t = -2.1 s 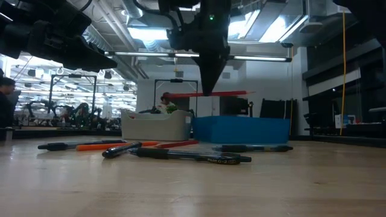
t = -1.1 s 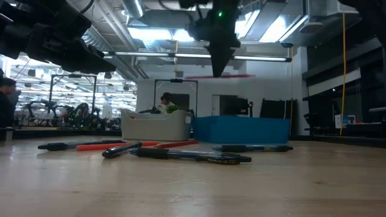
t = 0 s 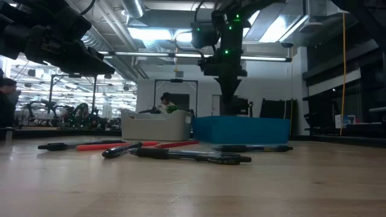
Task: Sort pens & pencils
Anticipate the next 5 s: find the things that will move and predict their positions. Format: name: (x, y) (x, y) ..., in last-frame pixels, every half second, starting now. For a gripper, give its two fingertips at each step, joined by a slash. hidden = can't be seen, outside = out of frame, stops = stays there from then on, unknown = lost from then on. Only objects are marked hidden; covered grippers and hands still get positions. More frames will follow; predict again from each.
robot's right gripper: (226, 104)/(226, 104) (226, 103)/(226, 103) (220, 100)/(220, 100) (201, 92)/(201, 92) (207, 94)/(207, 94) (210, 116)/(208, 116) (192, 113)/(186, 111) (188, 133)/(180, 130) (184, 140)/(176, 136) (186, 150)/(177, 147) (187, 151)/(181, 150)

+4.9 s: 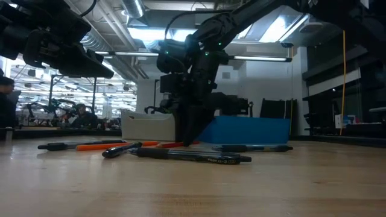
red pencil: (177, 145) (177, 145) (177, 145) (180, 144) (183, 143) (186, 143) stops
robot's right gripper: (187, 151)/(180, 149) (191, 152)/(185, 151) (190, 152)/(185, 151) (188, 152)/(187, 152) (187, 151)/(187, 151) (190, 139)/(189, 139) (189, 135)/(189, 135) (194, 135)/(191, 134) (195, 136)/(190, 134) (196, 144)/(190, 142) (197, 150)/(192, 148)

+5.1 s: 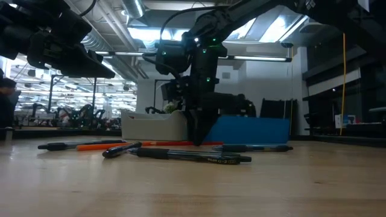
red pencil: (187, 143) (188, 143) (188, 143) (189, 143) (189, 143) (189, 143) (189, 136) (191, 139) (195, 144) stops
robot's right gripper: (197, 150)/(192, 148) (197, 150)/(193, 149) (197, 150)/(194, 149) (196, 150)/(195, 150) (196, 150)/(196, 150) (197, 150)/(196, 150) (193, 136)/(192, 136) (193, 130)/(193, 130) (194, 130)/(194, 130) (194, 129)/(190, 130) (203, 145)/(197, 144)

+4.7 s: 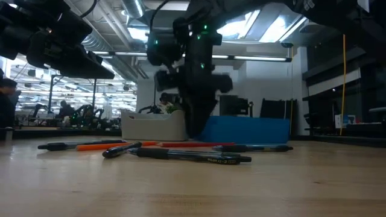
red pencil: (196, 144) (196, 144) (196, 144) (196, 144) (196, 144) (196, 144) (196, 144) (196, 144) (197, 137) (198, 121) (201, 108)
robot's right gripper: (196, 137)/(191, 137) (204, 149)/(199, 148) (204, 153)/(199, 152) (201, 153)/(200, 152) (201, 153)/(200, 153) (201, 153)/(200, 152) (199, 149)/(198, 148) (201, 147)/(200, 146) (204, 140)/(203, 140) (201, 120)/(200, 120) (204, 110)/(203, 110)

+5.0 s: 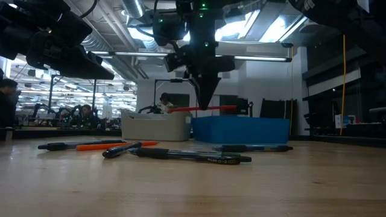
red pencil: (201, 108) (203, 99) (211, 97) (216, 97) (222, 92) (224, 91) (226, 93) (234, 103) (243, 118) hidden hidden
robot's right gripper: (204, 110)/(203, 110) (208, 101)/(207, 101) (215, 98)/(214, 98) (218, 98)/(218, 98) (222, 91)/(222, 91) (224, 93)/(224, 93) (225, 93)/(225, 93) (234, 104)/(235, 104) (240, 121)/(240, 121) (232, 121)/(232, 121) (228, 121)/(228, 122)

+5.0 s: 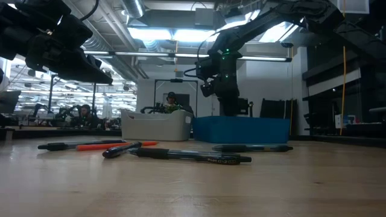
robot's left gripper: (111, 81)/(110, 81) (111, 82)/(110, 81) (111, 81)/(110, 81) (116, 76)/(115, 76) (119, 70)/(119, 70) (120, 81)/(120, 80) (126, 95)/(126, 95) (141, 90)/(141, 90) (142, 92)/(143, 91) (122, 109)/(124, 106) (112, 128)/(114, 126)
robot's right gripper: (228, 121)/(228, 122) (228, 121)/(228, 122) (229, 121)/(230, 122) (228, 110)/(229, 111) (223, 84)/(223, 86) (232, 97)/(232, 99) (234, 103)/(233, 105) (249, 122)/(249, 122) (253, 131)/(252, 131) (249, 128)/(248, 128) (247, 128)/(246, 128)

